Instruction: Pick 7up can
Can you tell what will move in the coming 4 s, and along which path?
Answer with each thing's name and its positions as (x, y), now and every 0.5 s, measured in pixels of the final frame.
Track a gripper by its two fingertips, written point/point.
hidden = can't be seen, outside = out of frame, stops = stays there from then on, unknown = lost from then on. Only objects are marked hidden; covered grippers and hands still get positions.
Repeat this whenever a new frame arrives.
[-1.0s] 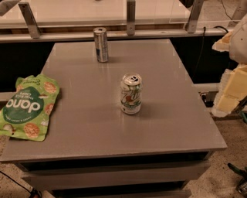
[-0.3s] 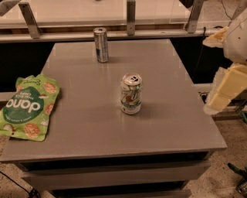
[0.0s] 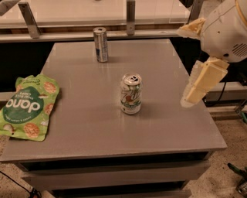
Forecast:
7up can: (131, 94) (131, 94) (131, 94) (131, 94) (131, 94) (131, 94) (131, 94) (132, 92) (134, 87)
robot gripper: (178, 32)/(184, 104) (148, 28)/(159, 100) (135, 31)/(148, 99) (134, 41)/(146, 103) (133, 52)/(142, 107) (131, 59)/(137, 109) (127, 67)/(132, 108) (125, 75)/(126, 99) (127, 70)/(128, 92)

